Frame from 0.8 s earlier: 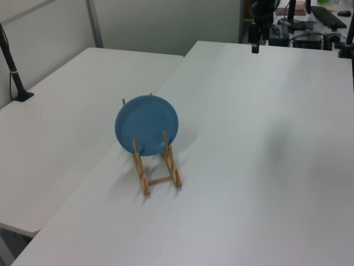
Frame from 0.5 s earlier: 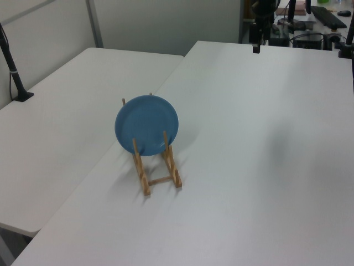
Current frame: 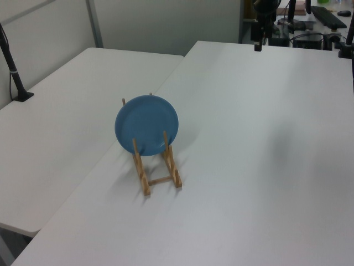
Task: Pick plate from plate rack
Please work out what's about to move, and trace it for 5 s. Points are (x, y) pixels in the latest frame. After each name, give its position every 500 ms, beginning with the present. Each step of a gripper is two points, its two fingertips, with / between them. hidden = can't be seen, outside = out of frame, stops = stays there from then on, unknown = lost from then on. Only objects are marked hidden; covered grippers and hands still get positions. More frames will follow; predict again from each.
blue plate: (147, 126) (147, 126) (147, 126) (147, 126) (147, 126) (147, 126) (147, 126) (147, 126) (147, 126) (145, 124) (142, 120)
gripper: (269, 38)/(259, 51) (268, 38)/(258, 51) (259, 38)/(249, 49) (227, 49)/(217, 61) (199, 72)/(186, 86) (185, 86)/(171, 99) (178, 97)/(165, 109) (175, 99)/(165, 109) (173, 102)/(165, 110) (169, 102)/(166, 105) (168, 102)/(166, 103)

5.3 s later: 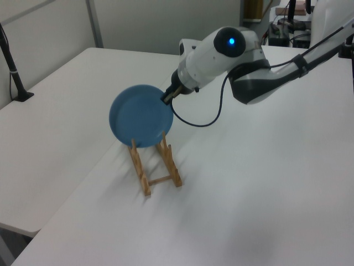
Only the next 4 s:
blue plate: (141, 116) (135, 84) (144, 74) (169, 91) (215, 105) (252, 116) (271, 130) (277, 137) (277, 138)
gripper: (166, 96)/(164, 97) (163, 66)/(162, 67) (171, 59)/(170, 59) (192, 73)/(191, 74) (222, 82)/(221, 82) (245, 95)/(246, 96) (257, 114)/(258, 114) (259, 120)/(262, 121) (252, 102)/(259, 110)

